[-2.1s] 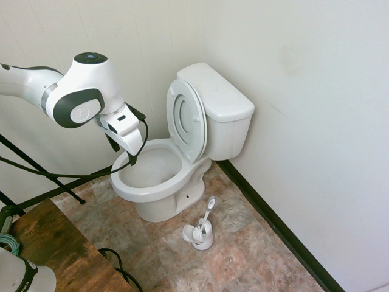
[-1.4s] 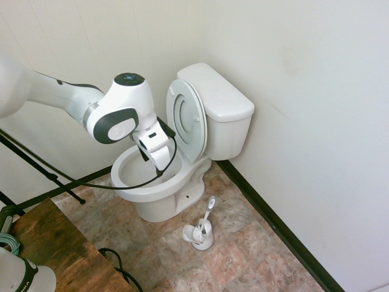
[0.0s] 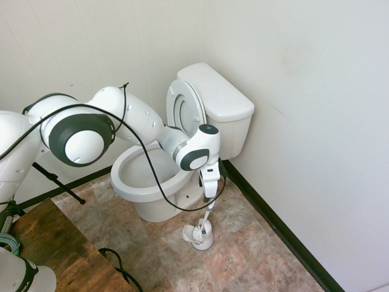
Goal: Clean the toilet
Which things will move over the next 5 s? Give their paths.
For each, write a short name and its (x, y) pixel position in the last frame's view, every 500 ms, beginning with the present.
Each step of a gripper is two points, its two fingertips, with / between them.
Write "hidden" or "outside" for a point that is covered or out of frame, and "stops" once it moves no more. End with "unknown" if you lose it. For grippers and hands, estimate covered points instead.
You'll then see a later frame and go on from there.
white toilet brush: (204, 221) (204, 221) (204, 221) (204, 221) (204, 222) (203, 223) (201, 226) (200, 229) (197, 231) (197, 228) (195, 212)
robot gripper: (206, 203)/(201, 186) (210, 208)/(206, 192) (214, 211)/(211, 195) (213, 212)/(211, 196) (213, 210)/(211, 199) (211, 208)/(211, 204) (207, 216)/(206, 211) (202, 224)/(201, 219) (196, 227)/(196, 222) (193, 224)/(192, 219) (190, 202)/(189, 197)

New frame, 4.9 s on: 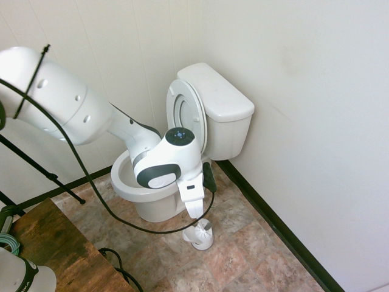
white toilet brush: (199, 221) (183, 188) (156, 167) (142, 145) (137, 132) (136, 139) (144, 146) (141, 150) (142, 155) (147, 168) (159, 166)
robot gripper: (196, 214)/(194, 209) (174, 171)/(173, 167) (141, 145)/(139, 142) (122, 121)/(122, 118) (118, 109)/(119, 106) (122, 117)/(123, 114) (133, 126)/(133, 123) (132, 131)/(131, 128) (131, 138)/(129, 135) (138, 153)/(137, 149) (153, 153)/(152, 149)

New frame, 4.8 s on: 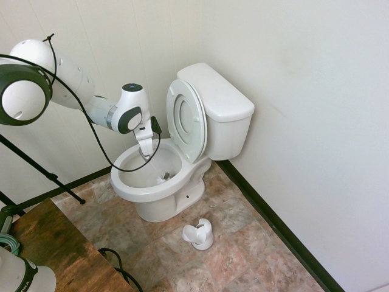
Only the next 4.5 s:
white toilet brush: (154, 169) (166, 162) (163, 155) (153, 143) (161, 150) (173, 161) (184, 175) (186, 198) (188, 211) (191, 216)
robot gripper: (147, 156)/(146, 152) (162, 149)/(161, 146) (158, 139)/(157, 135) (145, 125)/(145, 122) (153, 130)/(152, 127) (165, 141)/(165, 137) (176, 153)/(176, 150) (182, 178)/(182, 175) (188, 194)/(188, 190) (192, 200)/(192, 196)

